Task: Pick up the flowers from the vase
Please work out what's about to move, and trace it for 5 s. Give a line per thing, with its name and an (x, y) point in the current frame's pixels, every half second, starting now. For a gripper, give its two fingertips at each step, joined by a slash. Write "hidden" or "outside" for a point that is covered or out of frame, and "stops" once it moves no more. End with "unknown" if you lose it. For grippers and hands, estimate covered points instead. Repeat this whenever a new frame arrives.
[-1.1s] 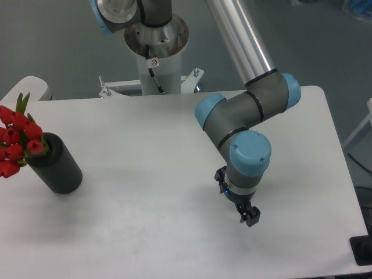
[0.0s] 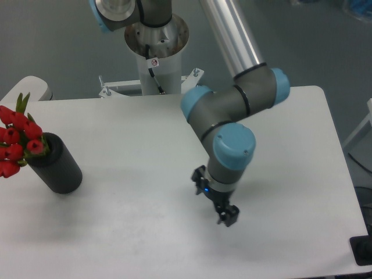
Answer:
red tulip bouquet: (22, 144) (22, 144) (22, 144) (22, 144) (22, 144) (22, 144) (17, 139) (13, 134) (12, 130) (12, 125) (15, 121)
gripper: (224, 220)/(203, 194) (176, 209)/(157, 181) (155, 198)/(136, 168) (133, 179)/(115, 150) (72, 167)/(58, 134) (44, 159)/(35, 125) (34, 160)/(27, 127) (21, 145)/(21, 145) (18, 141)/(18, 141) (10, 137)/(10, 137) (6, 133)/(6, 133)

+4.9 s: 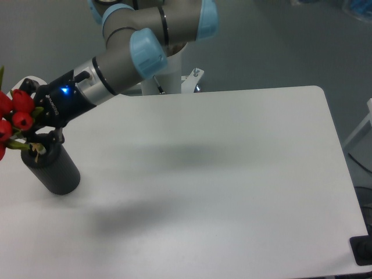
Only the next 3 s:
red tulip bouquet: (13, 121) (21, 119) (46, 120) (84, 140) (119, 165) (155, 191) (177, 198)
gripper: (6, 134)/(6, 134) (14, 131)/(14, 130) (47, 135)/(46, 133) (92, 158)/(91, 158) (143, 183)/(142, 183) (163, 183)/(163, 183) (194, 190)/(193, 189)

